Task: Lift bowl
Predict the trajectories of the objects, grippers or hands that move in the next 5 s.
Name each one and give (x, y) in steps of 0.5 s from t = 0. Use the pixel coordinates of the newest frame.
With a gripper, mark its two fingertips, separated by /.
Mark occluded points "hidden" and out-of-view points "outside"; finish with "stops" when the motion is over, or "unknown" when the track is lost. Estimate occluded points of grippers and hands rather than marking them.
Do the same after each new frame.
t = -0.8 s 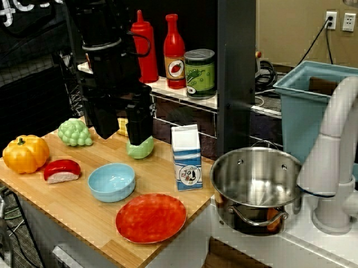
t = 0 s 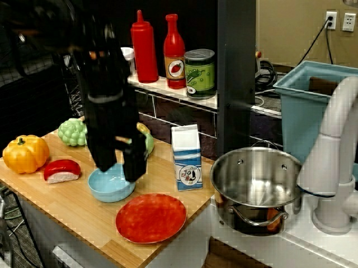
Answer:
light blue bowl: (112, 182) (112, 182) (112, 182) (112, 182) (110, 182) (104, 183) (98, 184) (85, 171) (74, 141) (71, 118) (72, 103)
black robot gripper: (103, 171)/(132, 181) (107, 175)/(134, 185) (110, 179)/(137, 188) (113, 182)/(139, 191) (116, 188)/(132, 194) (117, 192)/(123, 195) (110, 189)/(116, 193) (98, 173)/(104, 176) (87, 138)/(92, 141) (82, 112)/(88, 115) (81, 95)/(87, 98)

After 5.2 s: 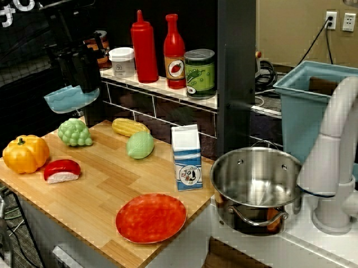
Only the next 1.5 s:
light blue bowl: (72, 99) (71, 92) (70, 87) (68, 86)
black robot gripper: (81, 90)/(87, 93) (80, 83)/(86, 86) (79, 78)/(86, 80) (78, 76)/(84, 80)

